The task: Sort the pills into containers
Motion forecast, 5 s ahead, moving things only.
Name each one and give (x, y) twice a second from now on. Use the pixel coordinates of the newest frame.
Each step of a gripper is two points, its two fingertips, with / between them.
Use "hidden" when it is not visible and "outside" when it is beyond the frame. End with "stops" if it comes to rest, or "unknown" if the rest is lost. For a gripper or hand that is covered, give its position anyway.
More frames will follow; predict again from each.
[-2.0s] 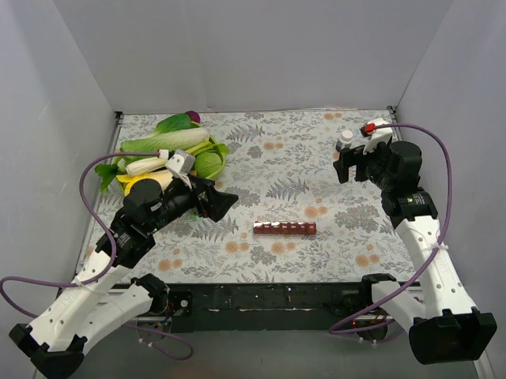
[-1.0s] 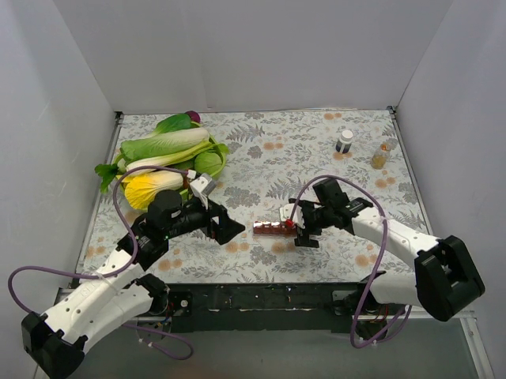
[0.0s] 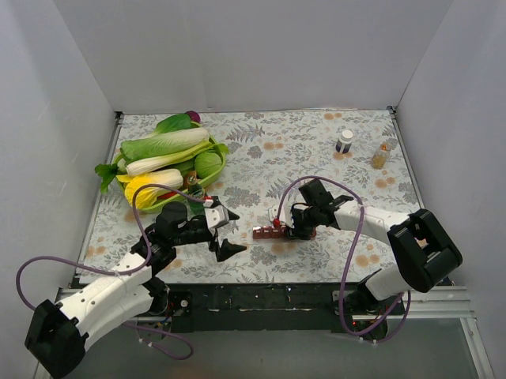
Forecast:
robot's left gripper: (239, 218)/(247, 247) (252, 228)/(257, 253) (262, 224)/(267, 247) (267, 230)/(270, 245) (269, 230)/(272, 243) (269, 231)/(271, 242) (267, 234)/(269, 244) (265, 234)/(268, 244) (264, 229)/(267, 236) (255, 215)/(263, 221) (253, 215)/(260, 219)

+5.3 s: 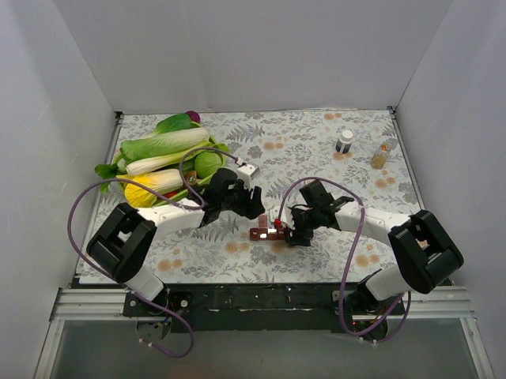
white pill bottle with dark label: (344, 142) (344, 142) (344, 142) (344, 142) (341, 135) (335, 127) (335, 125) (335, 123) (333, 122) (334, 136) (334, 165)
white bottle cap: (347, 135) (347, 135) hidden hidden hidden (325, 124) (326, 125) (326, 125) (324, 124) (326, 138) (327, 165)
robot's left gripper: (254, 204)/(264, 209) (241, 170)/(263, 185) (227, 185)/(248, 202) (228, 189)/(249, 205) (228, 189)/(249, 206) (232, 192)/(252, 208) (234, 192)/(254, 208) (235, 187)/(256, 202) (237, 183)/(259, 196) (238, 183)/(259, 196) (243, 192)/(260, 204)
robot's right gripper: (288, 245)/(286, 226) (305, 198)/(312, 176) (328, 141)/(349, 134) (339, 143)/(359, 139) (340, 139)/(349, 138) (339, 143)/(344, 141) (328, 128)/(343, 132) (325, 121)/(337, 133) (326, 116)/(333, 127) (327, 130)/(333, 138) (327, 169)/(336, 167)

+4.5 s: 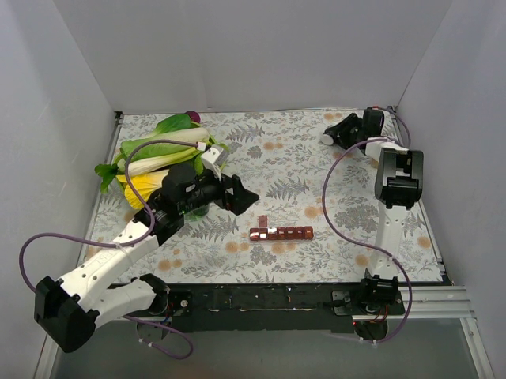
white pill bottle with dark label: (334, 137) (334, 166) (319, 186) (304, 204) (301, 206) (300, 206) (301, 197) (300, 192) (295, 195) (289, 206) (288, 215)
white bottle cap: (327, 139) (327, 166) (310, 183) (296, 199) (292, 201) (291, 201) (291, 194) (291, 189) (284, 192) (278, 204) (276, 215)
robot's left gripper: (238, 182)/(259, 196) (243, 193)/(260, 204) (267, 190)/(282, 187) (282, 199)/(293, 193) (287, 203)/(295, 198) (288, 204)/(292, 201) (291, 195)/(294, 193) (286, 188)/(291, 185) (283, 190)/(289, 186) (258, 190)/(266, 210) (272, 210)/(275, 240)
robot's right gripper: (327, 132)/(333, 140) (327, 171)/(336, 169) (318, 202)/(321, 192) (306, 212)/(306, 200) (300, 214)/(301, 201) (299, 214)/(300, 201) (293, 214)/(295, 191) (291, 202)/(295, 187) (289, 204)/(292, 188) (289, 219)/(287, 202) (285, 230)/(281, 213)

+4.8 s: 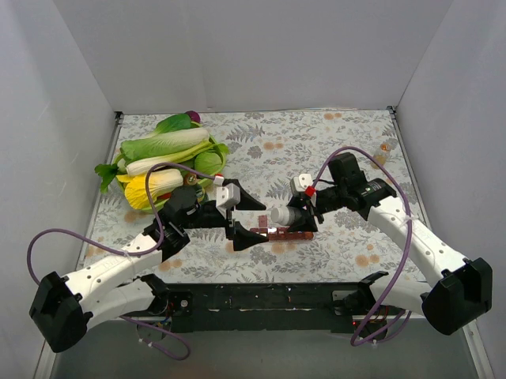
robot's left gripper: (266, 208)/(269, 238) (274, 203)/(280, 228) (277, 211)/(280, 222) (274, 212)/(280, 211) (272, 211)/(287, 195) (251, 218)/(260, 243) (275, 207)/(277, 237) (279, 214)/(281, 226) (273, 209)/(278, 211) (274, 210)/(280, 202) (262, 209)/(277, 202)

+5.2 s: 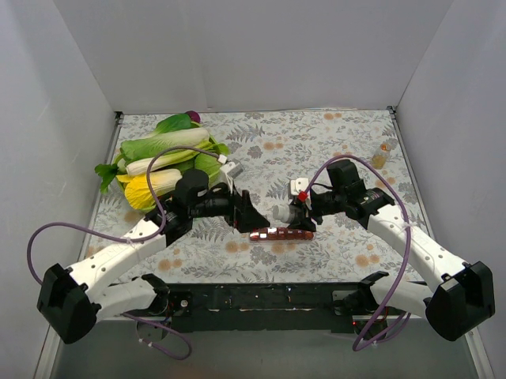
robot's left gripper: (257, 212)/(270, 224) (270, 208)/(276, 239) (277, 203)/(282, 226) (279, 211)/(283, 222) (273, 213)/(279, 210) (273, 211)/(278, 204) (267, 210)/(278, 192) (252, 207)/(266, 214) (264, 211)/(270, 244) (273, 204)/(280, 232) (279, 213)/(282, 223)

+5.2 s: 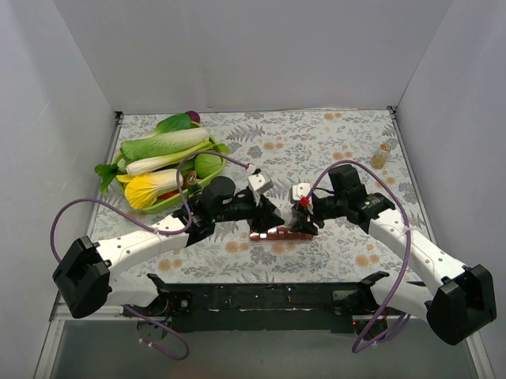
white bottle cap: (277, 216) (271, 206) hidden hidden (229, 240) stops
robot's left gripper: (279, 211)/(284, 219) (271, 210)/(276, 205) (237, 227)/(246, 226) (218, 239)/(236, 240) (242, 224)/(261, 228) (270, 208)/(281, 218) (284, 213)/(295, 221) (288, 217)/(299, 222) (289, 219)/(299, 222) stops

